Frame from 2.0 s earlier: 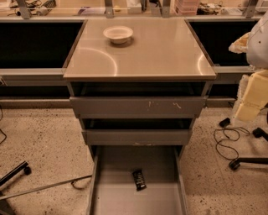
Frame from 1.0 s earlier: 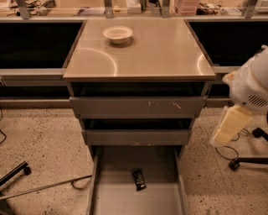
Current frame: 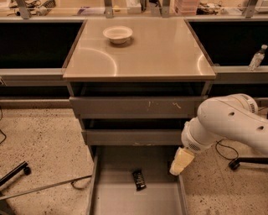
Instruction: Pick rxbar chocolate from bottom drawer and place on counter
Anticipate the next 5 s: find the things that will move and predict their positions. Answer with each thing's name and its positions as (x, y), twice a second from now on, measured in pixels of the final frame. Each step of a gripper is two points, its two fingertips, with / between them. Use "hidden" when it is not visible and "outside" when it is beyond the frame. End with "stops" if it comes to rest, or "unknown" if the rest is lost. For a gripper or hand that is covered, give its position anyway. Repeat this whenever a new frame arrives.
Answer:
robot gripper: (173, 173)/(186, 127) (171, 177)/(186, 131) (160, 193)/(178, 153) (150, 204)/(169, 172) (148, 200)/(168, 172) (142, 201)/(162, 175) (135, 199)/(156, 176) (134, 195)/(154, 176) (131, 193)/(152, 175) (128, 191)/(148, 174) (122, 186)/(142, 172)

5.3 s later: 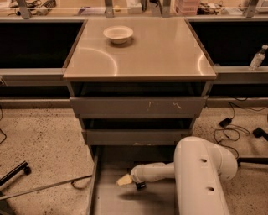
robot gripper: (118, 183)/(138, 170) (121, 184)/(141, 171) (123, 185)/(143, 173) (125, 186)/(145, 174) (126, 187)/(145, 175) (126, 187)/(145, 175) (126, 188)/(145, 175) (127, 187)/(145, 175) (131, 184)/(142, 176) (135, 181)/(140, 177) (136, 180)/(139, 177)

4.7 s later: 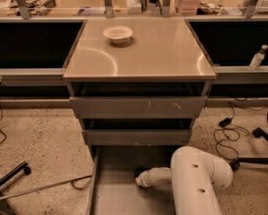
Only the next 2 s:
black rxbar chocolate bar: (141, 178) (140, 178) (140, 179) (138, 189) (137, 200)
robot gripper: (136, 180)/(139, 178) (136, 180)/(139, 177) (136, 180)/(139, 178) (133, 189)/(136, 186) (130, 197)/(133, 194)

